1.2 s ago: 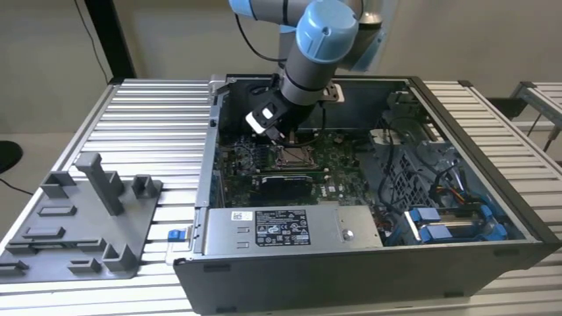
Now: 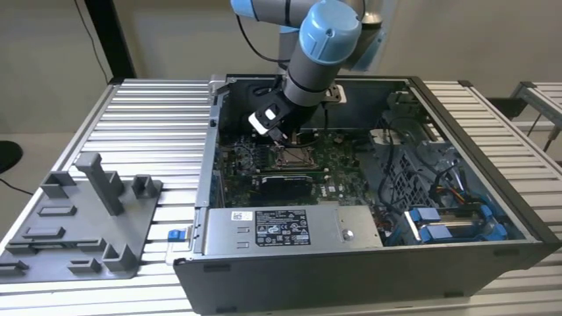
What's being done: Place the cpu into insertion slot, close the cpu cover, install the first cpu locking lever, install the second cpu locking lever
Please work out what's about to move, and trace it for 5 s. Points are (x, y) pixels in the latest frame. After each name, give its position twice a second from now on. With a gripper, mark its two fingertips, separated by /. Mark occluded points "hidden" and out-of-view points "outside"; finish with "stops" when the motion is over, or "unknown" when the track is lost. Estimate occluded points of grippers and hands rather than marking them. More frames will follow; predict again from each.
gripper: (279, 141)/(279, 141) (280, 141)/(280, 141) (281, 141)/(281, 141) (282, 141)/(282, 141) (284, 142)/(284, 142) (285, 142)/(285, 142) (287, 142)/(287, 142) (288, 142)/(288, 142) stops

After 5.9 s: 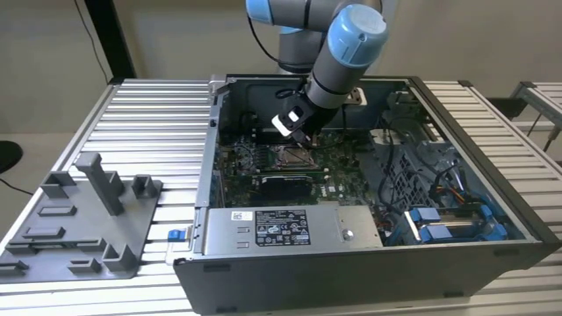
gripper: (295, 143)/(295, 143) (296, 143)/(296, 143) (296, 141)/(296, 141) (295, 136)/(295, 136) (290, 134)/(290, 134) (282, 133)/(282, 133) (277, 133)/(277, 133) (277, 133)/(277, 133) (276, 136)/(276, 136) stops

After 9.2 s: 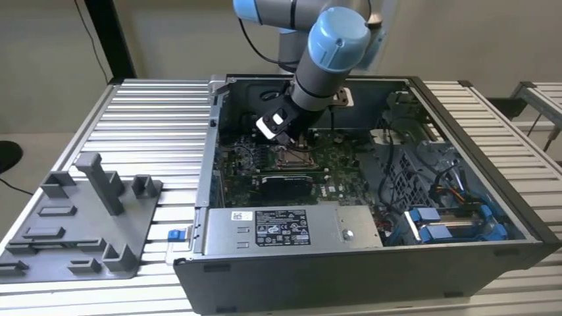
gripper: (285, 141)/(285, 141) (286, 142)/(286, 142) (288, 142)/(288, 142) (289, 142)/(289, 142) (290, 143)/(290, 143) (292, 143)/(292, 143) (294, 143)/(294, 143) stops

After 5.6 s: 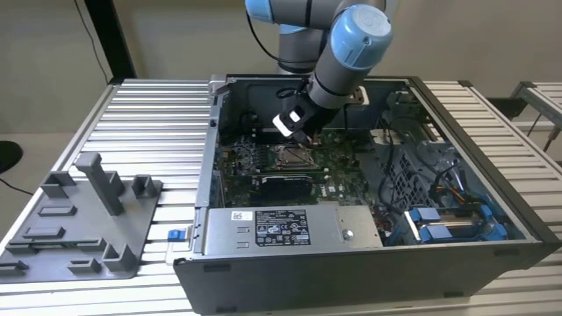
gripper: (296, 139)/(296, 139) (289, 137)/(289, 137) (279, 138)/(279, 138) (270, 138)/(270, 138) stops

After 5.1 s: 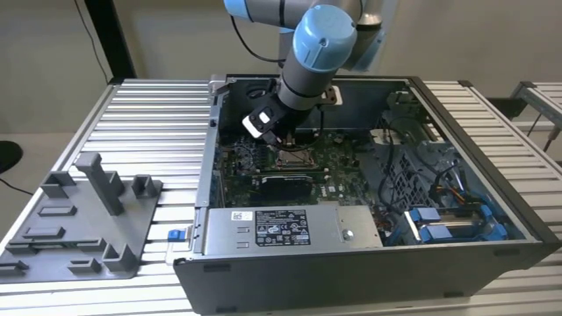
gripper: (274, 138)/(274, 138) (274, 139)/(274, 139) (274, 139)/(274, 139) (275, 139)/(275, 139) (275, 140)/(275, 140) (276, 140)/(276, 140) (278, 140)/(278, 140) (280, 140)/(280, 140) (283, 140)/(283, 140) (285, 140)/(285, 140) (288, 141)/(288, 141)

